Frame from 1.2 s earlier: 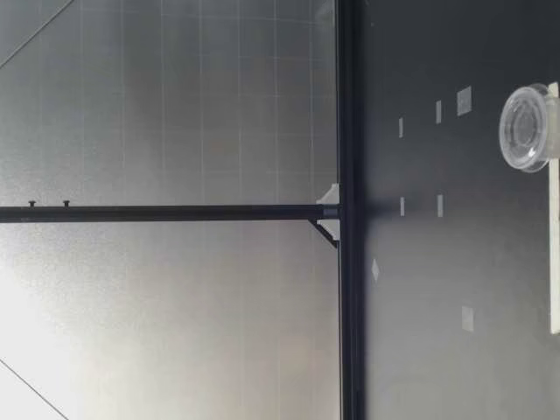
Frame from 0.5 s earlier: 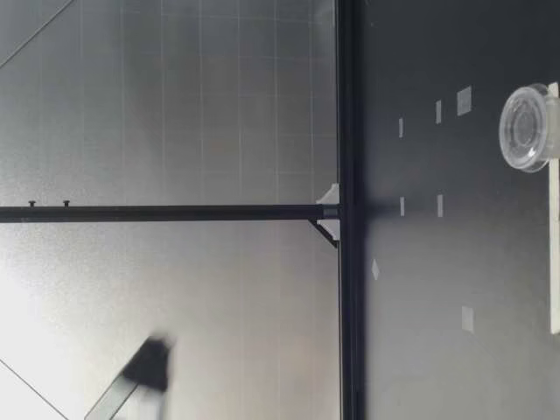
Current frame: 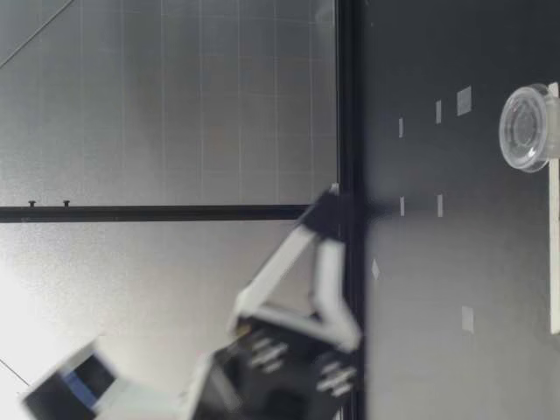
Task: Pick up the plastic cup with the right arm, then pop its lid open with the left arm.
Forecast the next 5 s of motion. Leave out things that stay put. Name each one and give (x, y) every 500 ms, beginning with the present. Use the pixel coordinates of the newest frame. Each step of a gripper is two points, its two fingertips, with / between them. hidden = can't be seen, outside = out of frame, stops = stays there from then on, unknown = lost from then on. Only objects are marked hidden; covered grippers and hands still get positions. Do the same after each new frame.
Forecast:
clear plastic cup: (536, 128) (536, 128) (536, 128) (538, 132) (541, 140) (536, 133) (472, 116) (256, 110) (283, 136) (349, 123) (275, 92)
clear plastic lid: (523, 128) (523, 128) (523, 128) (527, 136) (535, 156) (530, 152) (461, 131) (233, 116) (259, 142) (292, 82) (459, 104)
left gripper: (339, 192)/(343, 198) (441, 166)/(436, 173) (495, 158)/(486, 165) (502, 153)/(492, 160) (518, 158)/(506, 164) (477, 174)/(468, 180) (376, 203)/(389, 208) (213, 234)/(306, 236) (184, 204)/(302, 202) (120, 199)/(241, 187) (143, 202)/(217, 194)
right gripper: outside (534, 23)/(516, 37) (558, 72)/(545, 86) (558, 106)/(537, 108) (558, 133)/(542, 131) (558, 133)/(540, 129) (502, 116)/(482, 113) (277, 118)/(280, 115) (308, 151)/(311, 146) (384, 138)/(376, 139) (309, 106)/(305, 124)

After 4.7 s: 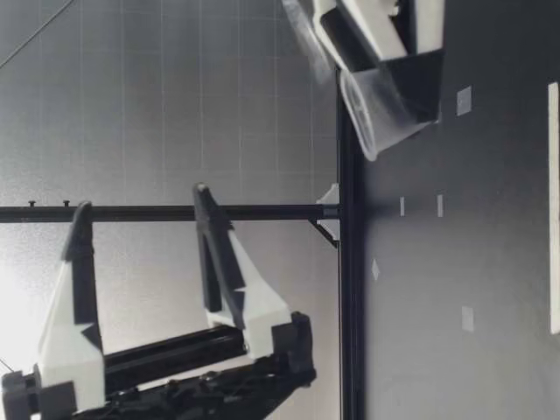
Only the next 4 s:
clear plastic cup: (386, 107) (201, 82) (162, 76) (155, 76) (157, 77) (157, 77) (159, 77) (164, 78) (166, 78)
clear plastic lid: (306, 35) (558, 150) stops
left gripper: (86, 204)/(200, 186) (182, 200)/(227, 200) (156, 208)/(180, 206) (151, 209)/(171, 207) (151, 209)/(171, 207) (154, 209)/(172, 207) (158, 208)/(175, 206) (162, 206)/(179, 205) (165, 206)/(182, 205)
right gripper: (426, 121)/(411, 127) (231, 96)/(235, 122) (187, 94)/(190, 117) (180, 96)/(182, 117) (182, 96)/(183, 117) (182, 97)/(184, 117) (184, 97)/(186, 117) (189, 98)/(190, 118) (193, 98)/(192, 118)

